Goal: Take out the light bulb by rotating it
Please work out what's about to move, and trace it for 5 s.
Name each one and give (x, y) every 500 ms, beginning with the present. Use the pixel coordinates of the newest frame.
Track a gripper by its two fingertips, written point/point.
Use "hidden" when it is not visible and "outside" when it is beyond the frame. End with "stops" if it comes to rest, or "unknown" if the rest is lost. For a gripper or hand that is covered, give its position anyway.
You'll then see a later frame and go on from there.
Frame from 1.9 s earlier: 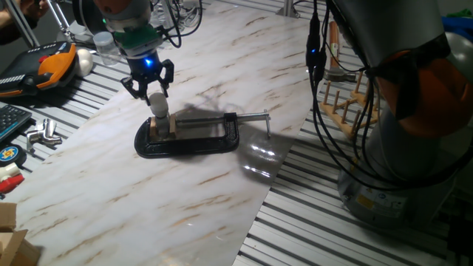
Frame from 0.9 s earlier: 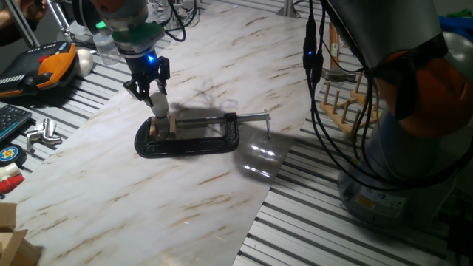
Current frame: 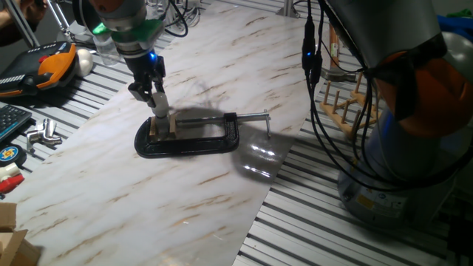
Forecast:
black two-finger gripper: (152, 106)/(163, 94) (153, 107)/(162, 94) (154, 107)/(160, 93) (155, 107)/(160, 93) (155, 107)/(160, 93) (154, 107)/(160, 92) (150, 103)/(159, 88) (146, 100)/(158, 83) (143, 98)/(159, 81) (140, 96)/(160, 82) (141, 95)/(160, 86)

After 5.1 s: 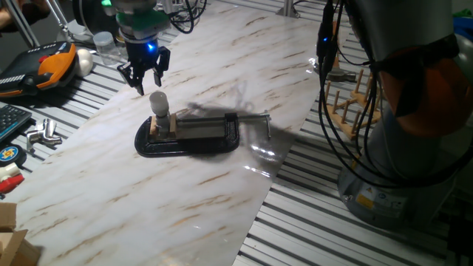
black two-finger gripper: (142, 95)/(160, 86) (141, 95)/(160, 88) (140, 95)/(161, 89) (139, 95)/(161, 91) (136, 93)/(162, 92) (135, 91)/(162, 93) (136, 90)/(162, 95) (137, 89)/(161, 96) (137, 86)/(161, 97) (140, 84)/(160, 99) (143, 84)/(159, 101)

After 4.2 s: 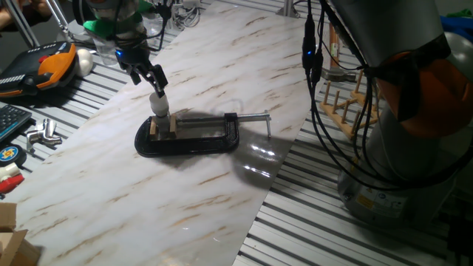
black two-finger gripper: (137, 84)/(161, 98) (141, 84)/(160, 100) (145, 84)/(159, 102) (149, 84)/(158, 104) (157, 86)/(157, 106) (160, 86)/(155, 107) (160, 88)/(154, 109) (160, 88)/(154, 109) (160, 91)/(155, 109) stops

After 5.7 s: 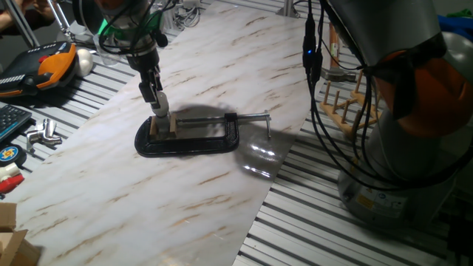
black two-finger gripper: (159, 92)/(156, 108) (158, 92)/(157, 107) (157, 93)/(157, 107) (155, 93)/(157, 107) (155, 93)/(158, 107) (154, 93)/(159, 107) (153, 94)/(160, 106) stops

